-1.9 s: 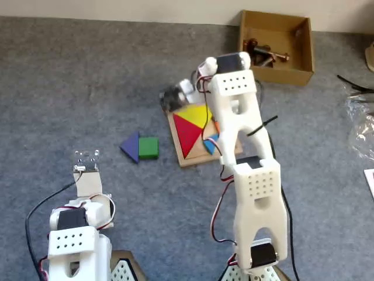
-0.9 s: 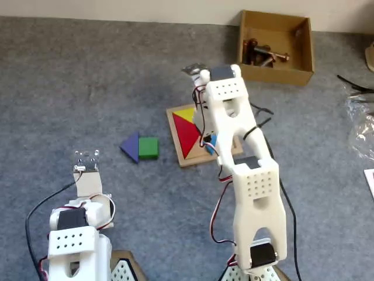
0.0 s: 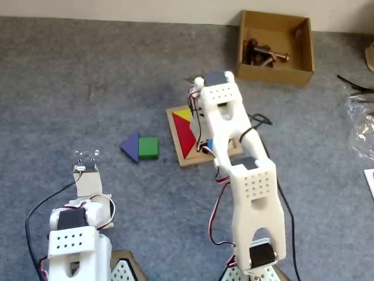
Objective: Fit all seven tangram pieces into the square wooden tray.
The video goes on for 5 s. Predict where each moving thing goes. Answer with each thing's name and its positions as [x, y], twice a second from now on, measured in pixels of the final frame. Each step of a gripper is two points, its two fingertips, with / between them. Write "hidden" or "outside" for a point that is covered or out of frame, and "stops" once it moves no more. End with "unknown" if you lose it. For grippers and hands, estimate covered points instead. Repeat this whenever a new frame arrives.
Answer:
small light blue triangle: [212, 143] [212, 143] [212, 139] [213, 136] [213, 132] [213, 131] [212, 130] hidden hidden hidden [212, 130]
right gripper: [206, 150]/[217, 146] [204, 153]/[214, 148] [207, 149]/[217, 144] [210, 145]/[220, 140] [213, 141]/[223, 136] [213, 141]/[223, 136] [209, 142]/[219, 137] [203, 147]/[213, 142] [201, 145]/[211, 140] [186, 145]/[197, 140] [166, 154]/[177, 148]

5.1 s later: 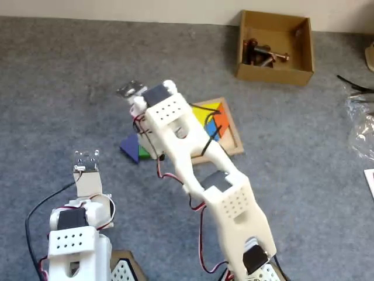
green square piece: [148, 148] hidden [148, 148] [148, 148] [148, 148] [148, 148] [148, 148] [148, 149] [149, 148] [154, 142] [194, 135]
right gripper: [162, 156]/[174, 150] [149, 164]/[161, 157] [140, 153]/[158, 145] [139, 151]/[161, 144] [138, 150]/[162, 144] [138, 148]/[162, 144] [137, 148]/[162, 145] [137, 152]/[160, 147] [138, 151]/[159, 145] [144, 146]/[164, 139] [185, 140]/[203, 130]

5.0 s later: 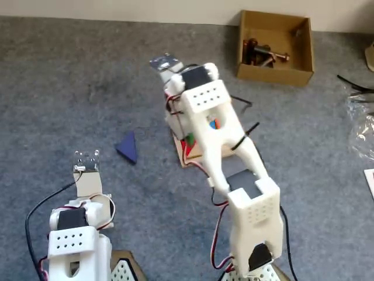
green square piece: [194, 135] [207, 139] [219, 143] [220, 146] hidden hidden hidden hidden hidden [217, 134] [217, 134]
right gripper: [185, 140]/[203, 130] [200, 147]/[213, 132] [213, 151]/[224, 135] [216, 154]/[225, 137] [217, 149]/[226, 132] [216, 144]/[225, 127] [216, 143]/[225, 126] [217, 143]/[226, 126] [216, 142]/[225, 125] [213, 142]/[223, 125] [213, 140]/[224, 123]

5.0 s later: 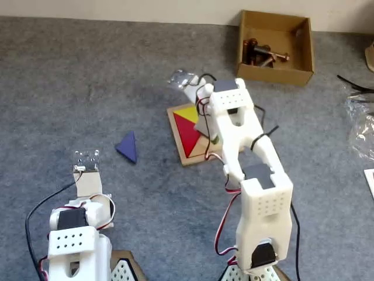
green square piece: [217, 134] [215, 143] [215, 142] [214, 141] [212, 141] [211, 140] [210, 139] stops
right gripper: [213, 140]/[224, 123] [207, 142]/[219, 125] [209, 149]/[219, 132] [216, 152]/[226, 138] [224, 155]/[232, 143] [225, 153]/[232, 142] [222, 149]/[229, 138] [220, 144]/[227, 134] [218, 143]/[225, 133] [213, 142]/[220, 133] [205, 131]/[212, 122]

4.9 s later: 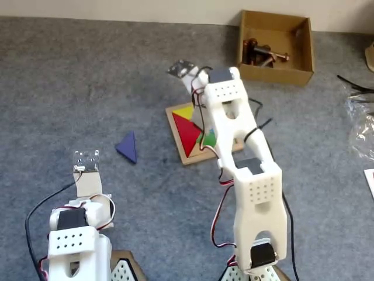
right gripper: [207, 132]/[214, 122] [193, 130]/[201, 121] [182, 122]/[190, 113] [164, 121]/[175, 114] [146, 146]/[159, 138] [135, 150]/[152, 142] [128, 152]/[147, 145] [125, 152]/[145, 147] [122, 152]/[144, 148] stops

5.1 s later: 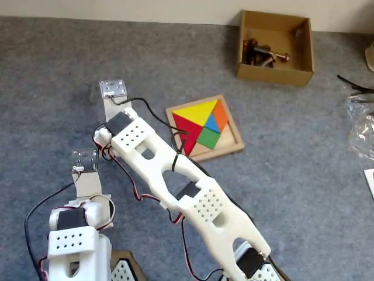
dark blue triangle: hidden hidden hidden hidden hidden hidden [128, 148] hidden hidden [121, 153] [118, 155]
left gripper: [95, 212]/[102, 211] [95, 212]/[102, 211] [95, 212]/[102, 211] [95, 212]/[102, 211] [95, 212]/[102, 211] [89, 213]/[96, 212] [84, 214]/[91, 213] [76, 218]/[83, 215] [73, 220]/[79, 217] stops
right gripper: [120, 152]/[143, 149] [120, 152]/[143, 149] [120, 152]/[143, 149] [120, 152]/[143, 149] [120, 152]/[143, 149] [120, 146]/[144, 143] [119, 141]/[144, 138] [117, 145]/[142, 142] [116, 151]/[140, 147] [113, 154]/[134, 150] [109, 157]/[129, 153]

